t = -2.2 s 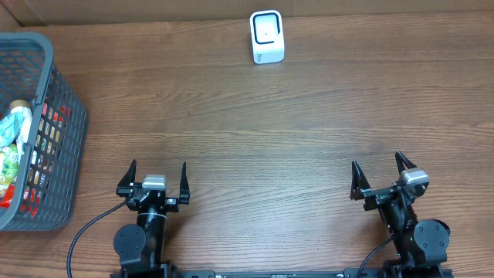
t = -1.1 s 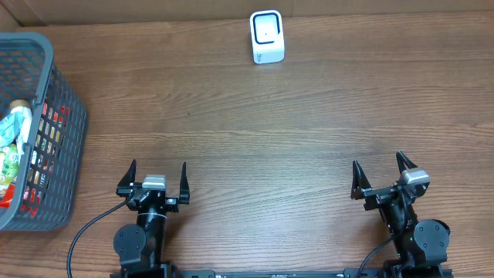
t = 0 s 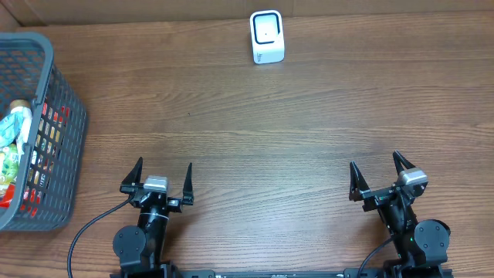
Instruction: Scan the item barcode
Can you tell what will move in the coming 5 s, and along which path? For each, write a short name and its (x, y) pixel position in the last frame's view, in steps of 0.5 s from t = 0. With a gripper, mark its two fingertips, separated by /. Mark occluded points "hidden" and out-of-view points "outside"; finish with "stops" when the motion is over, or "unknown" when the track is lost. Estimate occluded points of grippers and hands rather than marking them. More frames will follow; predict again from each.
robot's left gripper: (142, 160)/(185, 165) (138, 155)/(183, 161) (128, 122)/(175, 130) (115, 86)/(163, 87) (121, 73)/(166, 73) (70, 75)/(115, 57) outside outside/(9, 95) outside/(15, 94) outside/(30, 112) (7, 126)/(19, 121)
robot's right gripper: (353, 163)/(393, 152) (354, 156)/(396, 142) (348, 135)/(389, 119) (352, 96)/(395, 86) (340, 83)/(379, 77) (338, 83)/(377, 77) (338, 84)/(376, 79) (338, 83)/(376, 77) (335, 80)/(372, 75) stops

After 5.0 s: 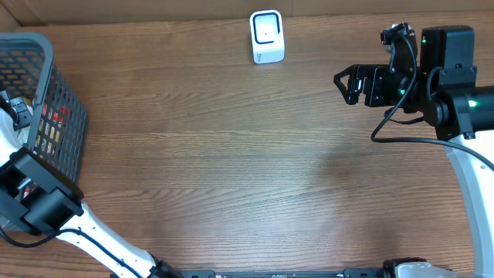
teal wipes packet: hidden hidden hidden hidden (236, 127) (247, 133) stops
robot's left gripper: (7, 126)/(19, 121) (8, 119)/(9, 119) outside (196, 75)/(196, 75) (236, 120)/(253, 122) (183, 62)/(225, 58) outside/(35, 60) outside outside/(19, 107) (8, 147)/(38, 126) (21, 143)/(22, 143)

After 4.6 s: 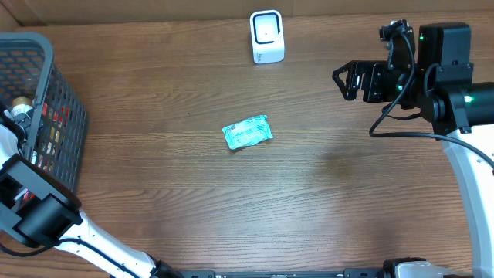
white tube with gold cap: (24, 129) (17, 128) (24, 115) (109, 74) (236, 123) (252, 158) (259, 171) stops
robot's left gripper: (10, 149)/(40, 128) (22, 144)/(23, 144) outside (114, 69)/(114, 69) (243, 127)/(243, 127) (252, 148)/(263, 164) (216, 69)/(236, 82) (37, 77)/(61, 66) outside (13, 156)/(35, 136) (40, 154)/(64, 138)

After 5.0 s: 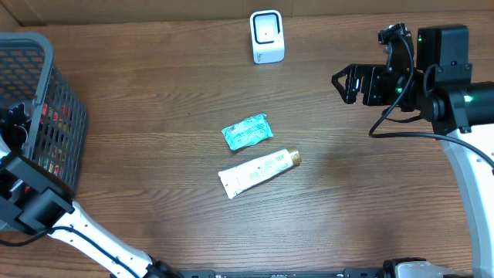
teal wipes packet: (248, 132) (248, 132) (248, 132) (248, 132) (248, 132) (244, 125) (236, 109) (231, 99) stops
red and tan spaghetti pack: (46, 160) (40, 153) (14, 121) (78, 88) (187, 91) (239, 131) (242, 142) (243, 149) stops
robot's left gripper: (40, 154)/(64, 138) (50, 144)/(52, 143) outside (74, 17)/(78, 17) (212, 84)/(214, 85) (256, 133)/(260, 138) (264, 124)/(271, 132) (147, 39)/(162, 41) outside/(11, 70) outside outside

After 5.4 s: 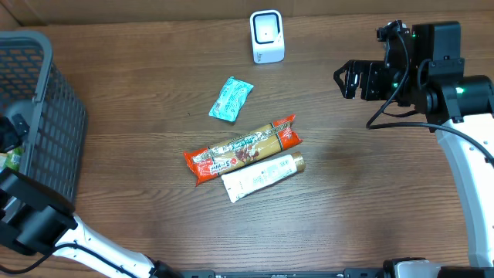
green and yellow pouch: (7, 168) (7, 168) (7, 168) (6, 166) (24, 154) (50, 139) stops
robot's left gripper: outside/(31, 136) outside/(26, 144) outside/(23, 167) outside/(14, 182) (7, 186)/(7, 186) (45, 142)/(45, 142) outside outside/(3, 81) outside/(27, 120) (35, 148)/(65, 134) (53, 146)/(54, 146)

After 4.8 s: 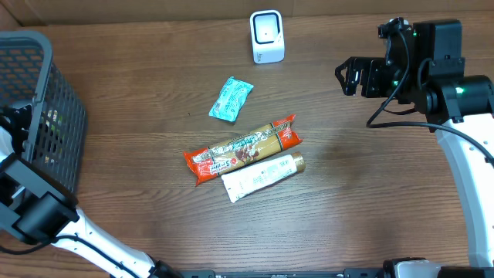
green and yellow pouch: (49, 137) (48, 137) hidden (102, 35) (278, 88) (330, 118) (337, 136) (335, 137) (326, 127) (324, 126) (322, 126)
robot's left gripper: (48, 149)/(59, 145) (50, 148)/(51, 148) outside (109, 27)/(110, 27) (279, 96)/(280, 96) (336, 128)/(337, 128) (333, 153)/(344, 151) (325, 130)/(341, 123) (254, 43)/(274, 38) (211, 60)/(245, 56) (179, 82)/(218, 76)
robot's right gripper: (336, 72)/(375, 70) (336, 71)/(374, 70) (336, 71)/(374, 70) (336, 75)/(374, 74) (373, 66)/(410, 73) (394, 67)/(429, 79) (395, 67)/(429, 79) (393, 73)/(427, 86) (375, 89)/(400, 105) (326, 121)/(348, 139) (311, 131)/(329, 149)

